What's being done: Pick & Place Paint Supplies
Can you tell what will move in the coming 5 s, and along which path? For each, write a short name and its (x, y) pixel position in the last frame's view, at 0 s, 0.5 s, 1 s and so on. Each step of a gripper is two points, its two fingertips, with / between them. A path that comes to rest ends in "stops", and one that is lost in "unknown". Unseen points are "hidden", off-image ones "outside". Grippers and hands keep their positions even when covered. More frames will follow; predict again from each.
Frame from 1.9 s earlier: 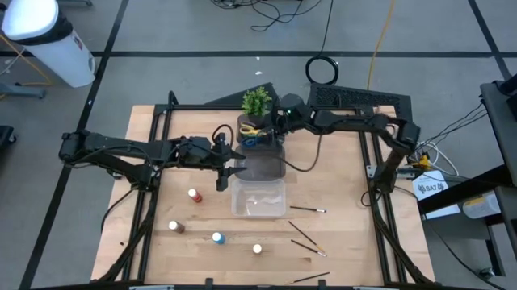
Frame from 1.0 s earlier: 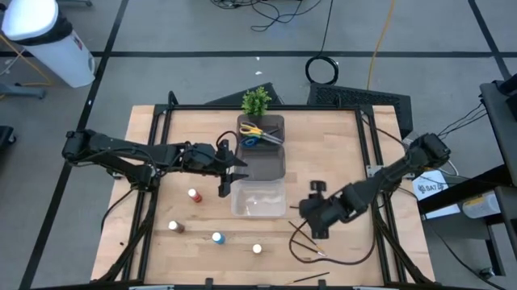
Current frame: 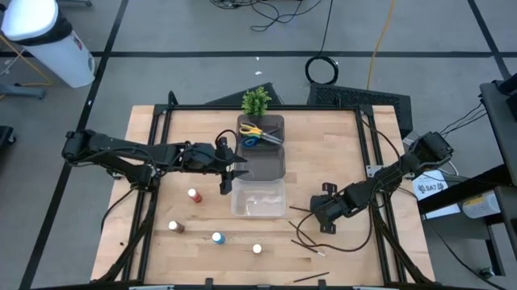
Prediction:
black paintbrush with silver ferrule: (308, 210) (306, 209) (308, 200) (303, 178) (280, 160) (253, 172) stops
robot's right gripper: (324, 211)/(325, 206) (328, 207)/(328, 207) (321, 201)/(321, 201) (316, 184)/(316, 184) (288, 163)/(288, 162) (272, 166)/(272, 165) (274, 191)/(274, 191) (286, 244)/(286, 244) (299, 288)/(299, 288) (302, 288)/(302, 288) (312, 275)/(312, 275)

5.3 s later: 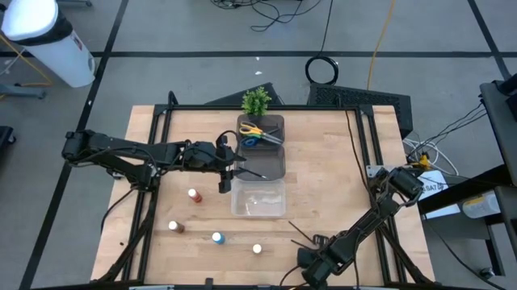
thin paintbrush with orange tip: (306, 236) (306, 236) (306, 236) (306, 236) (306, 236) (306, 236) (306, 231) (309, 218) (309, 213) (309, 208) (309, 206)
black paintbrush with silver ferrule: (309, 248) (309, 248) (309, 248) (309, 248) (309, 248) (309, 247) (310, 241) (314, 225) (314, 221) (315, 217) (315, 216)
thin dark paintbrush: (306, 283) (306, 283) (306, 283) (306, 283) (306, 283) (306, 284) hidden (299, 230) stops
robot's left gripper: (246, 160)/(247, 170) (251, 174)/(250, 184) (257, 198)/(254, 209) (258, 180)/(259, 191) (260, 167)/(263, 177) stops
robot's right gripper: (313, 261)/(313, 261) (302, 248)/(302, 248) (291, 196)/(291, 196) (292, 254)/(291, 253) outside (311, 284)/(311, 284) (295, 247)/(295, 247) (310, 231)/(310, 231) (324, 214)/(325, 201) (324, 212)/(325, 201) (330, 205)/(330, 202)

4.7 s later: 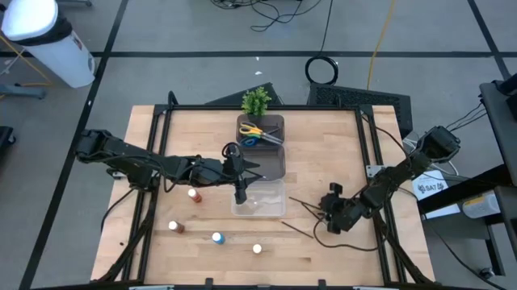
thin paintbrush with orange tip: (309, 205) (309, 206) (309, 206) (312, 198) (307, 183) (290, 170) (272, 163) (263, 161) (261, 165) stops
robot's right gripper: (327, 208)/(328, 201) (331, 204)/(331, 203) (328, 204)/(328, 204) (322, 201)/(322, 201) (321, 187)/(321, 187) (303, 176)/(303, 176) (277, 166)/(277, 166) (271, 163)/(272, 159) (290, 192)/(290, 184) (324, 222)/(324, 214) (323, 222)/(323, 215)

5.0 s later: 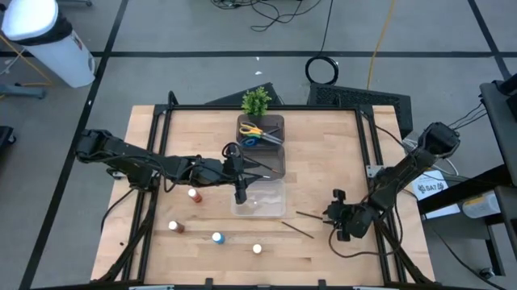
black paintbrush with silver ferrule: (313, 217) (313, 218) (313, 219) (317, 210) (305, 195) (286, 175) (267, 160) (263, 173) stops
robot's right gripper: (323, 222)/(323, 215) (325, 218)/(325, 212) (329, 212)/(329, 212) (327, 208)/(327, 208) (311, 196)/(311, 196) (290, 173)/(290, 173) (269, 159)/(269, 159) (270, 172)/(271, 163) (294, 223)/(293, 214) (289, 234)/(289, 226) (296, 224)/(296, 220)

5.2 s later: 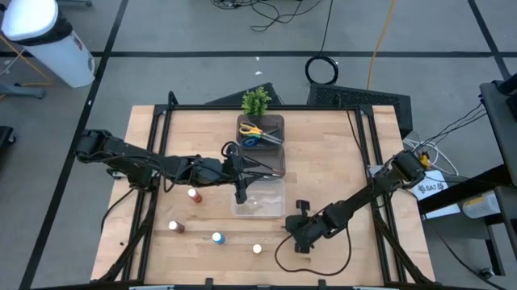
thin dark paintbrush: (300, 231) (310, 228) (314, 216) (283, 181) (265, 166) (261, 165) stops
robot's left gripper: (261, 165)/(263, 175) (261, 165)/(263, 175) (261, 164)/(264, 175) (261, 164)/(264, 175) (261, 164)/(264, 175) (261, 164)/(264, 175) (261, 164)/(264, 175) (264, 178)/(265, 187) (209, 216)/(215, 224) (166, 220)/(176, 226) (167, 221)/(179, 228)
robot's right gripper: (301, 223)/(301, 222) (304, 222)/(304, 222) (303, 211)/(303, 211) (278, 179)/(278, 179) (262, 157)/(262, 156) (267, 166)/(268, 156) (303, 212)/(301, 201) (315, 210)/(310, 199) stops

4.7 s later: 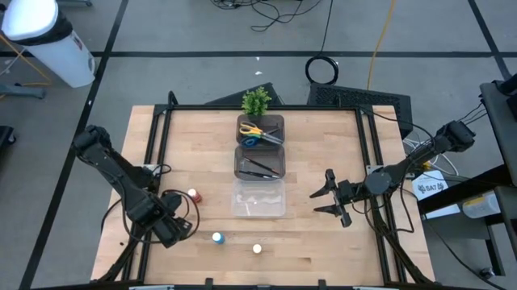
brown paint bottle with white cap: hidden hidden hidden hidden (230, 196) hidden hidden hidden hidden hidden (245, 189)
robot's left gripper: (163, 218)/(176, 225) (168, 222)/(179, 228) (170, 224)/(177, 227) (184, 217)/(190, 220) (229, 188)/(233, 193) (235, 182)/(239, 188) (237, 186)/(240, 191) (237, 185)/(243, 192) (236, 182)/(242, 189) (209, 188)/(217, 196) (188, 185)/(199, 190)

